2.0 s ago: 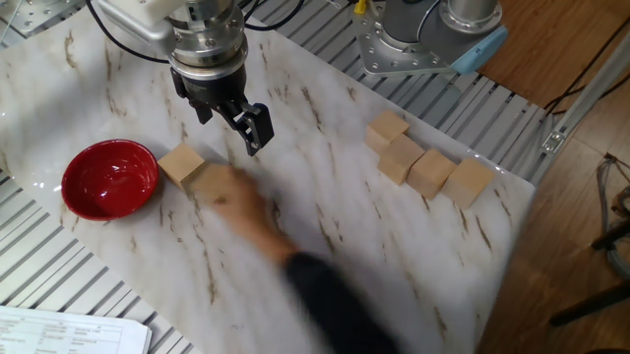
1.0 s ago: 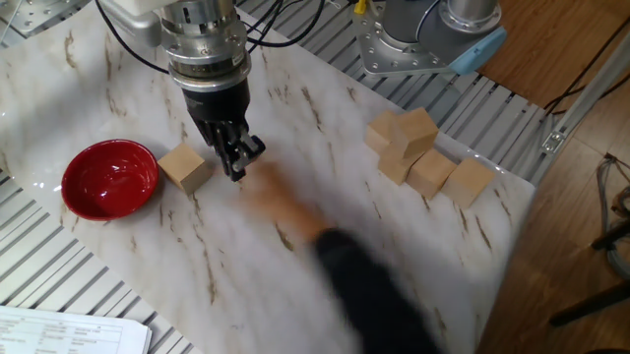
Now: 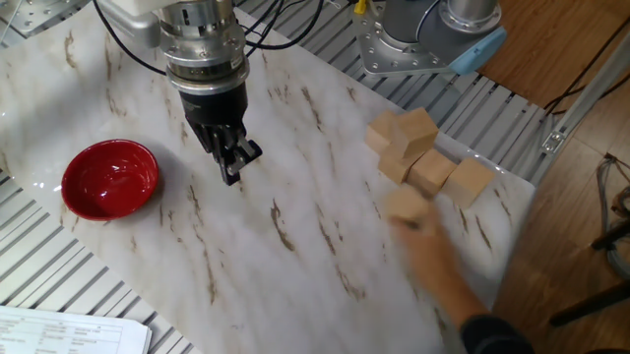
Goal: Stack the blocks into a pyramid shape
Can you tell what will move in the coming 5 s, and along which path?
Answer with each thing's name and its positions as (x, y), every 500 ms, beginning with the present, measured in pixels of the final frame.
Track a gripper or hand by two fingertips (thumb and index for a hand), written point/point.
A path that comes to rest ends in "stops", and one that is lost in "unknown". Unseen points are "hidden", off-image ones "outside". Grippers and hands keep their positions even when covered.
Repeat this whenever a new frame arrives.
large wooden block: (408, 208) (420, 203) stops
human hand: (393, 221)/(411, 200) (406, 216)/(425, 196) outside outside outside outside outside outside outside outside (399, 334)/(400, 310)
gripper: (232, 179)/(231, 179) (227, 182)/(227, 182) (217, 189)/(217, 188) (223, 181)/(223, 181) (234, 169)/(233, 169) (243, 174)/(243, 173) (246, 177)/(246, 177) (251, 182)/(251, 182) (254, 190)/(254, 190) (257, 192)/(257, 192) (261, 185)/(261, 185)

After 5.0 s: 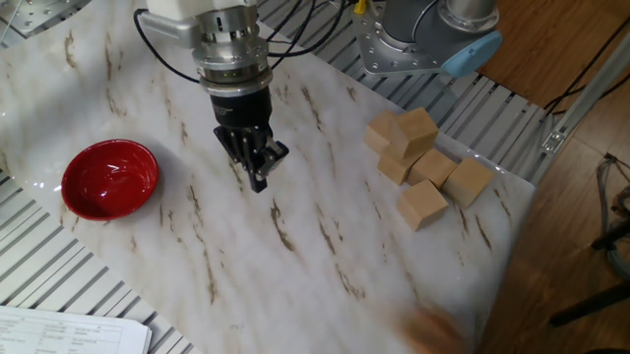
small wooden block: (390, 316) (323, 227) (310, 209) stops
small wooden block: hidden (352, 227) (364, 236) (364, 236) (364, 236) (364, 236) (364, 236) (369, 233) stops
human hand: (399, 334)/(400, 310) (359, 249)/(358, 224) (363, 239)/(361, 212) outside outside (452, 348)/(458, 333) (328, 276)/(343, 256) outside outside outside outside
gripper: (260, 187)/(259, 187) (265, 175)/(265, 175) (267, 171)/(267, 171) (266, 170)/(266, 169) (263, 173)/(262, 173) (262, 182)/(262, 181) (266, 178)/(266, 178) (268, 173)/(268, 172) (268, 174)/(268, 174) (267, 178)/(267, 178) (268, 179)/(268, 179)

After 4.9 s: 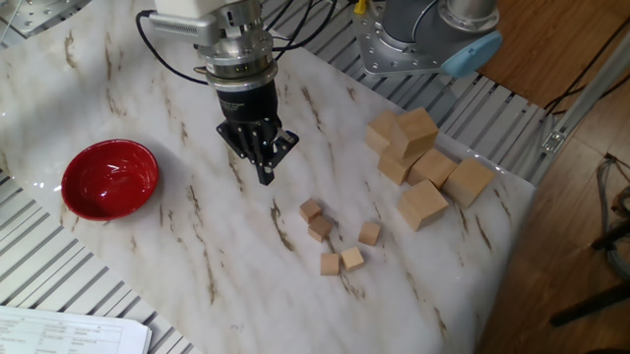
gripper: (268, 180)/(267, 180) (269, 175)/(269, 175) (269, 171)/(268, 171) (270, 165)/(270, 165) (251, 170)/(251, 170) (207, 164)/(206, 164) (167, 160)/(167, 160) (165, 146)/(165, 145) (149, 148)/(149, 147) (165, 175)/(165, 174) (191, 188)/(191, 188)

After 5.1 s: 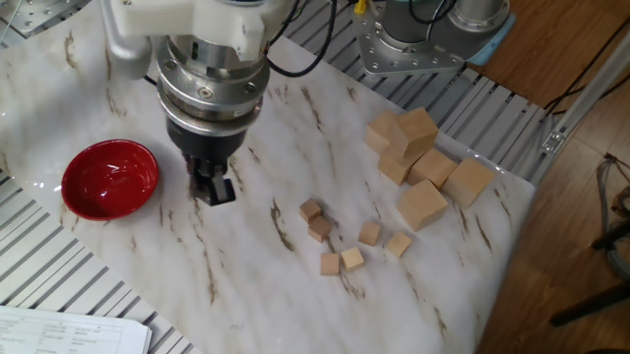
gripper: (196, 189)/(196, 188) (211, 190)/(211, 189) (205, 221)/(204, 220) (194, 277)/(193, 275) (215, 282)/(214, 280) (231, 277)/(231, 277) (231, 256)/(231, 255) (258, 234)/(257, 233) (260, 243)/(259, 243) (258, 246)/(258, 246) (255, 244)/(254, 243)

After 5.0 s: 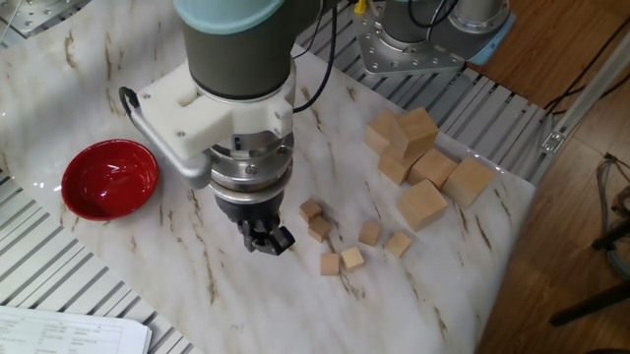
gripper: (255, 244)/(254, 244) (259, 243)/(258, 243) (249, 239)/(249, 238) (248, 233)/(247, 233) (242, 240)/(241, 239) (247, 247)/(246, 247) (236, 238)/(236, 238) (234, 232)/(233, 231) (248, 236)/(247, 236) (254, 243)/(254, 243) (246, 246)/(246, 246)

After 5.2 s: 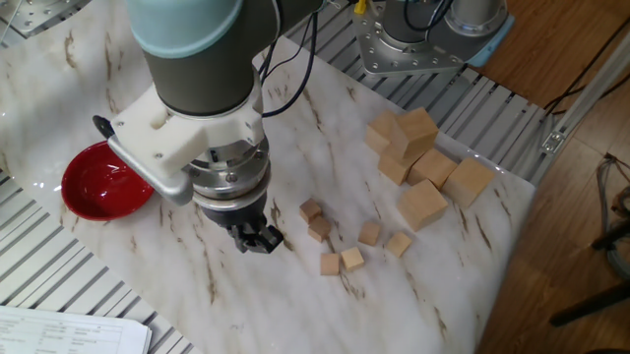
gripper: (246, 246)/(246, 245) (246, 240)/(246, 240) (240, 237)/(239, 237) (254, 236)/(253, 236) (276, 220)/(275, 220) (287, 218)/(287, 218) (295, 213)/(294, 213) (304, 204)/(304, 204) (308, 199)/(308, 199) (316, 190)/(316, 189) (319, 178)/(318, 178)

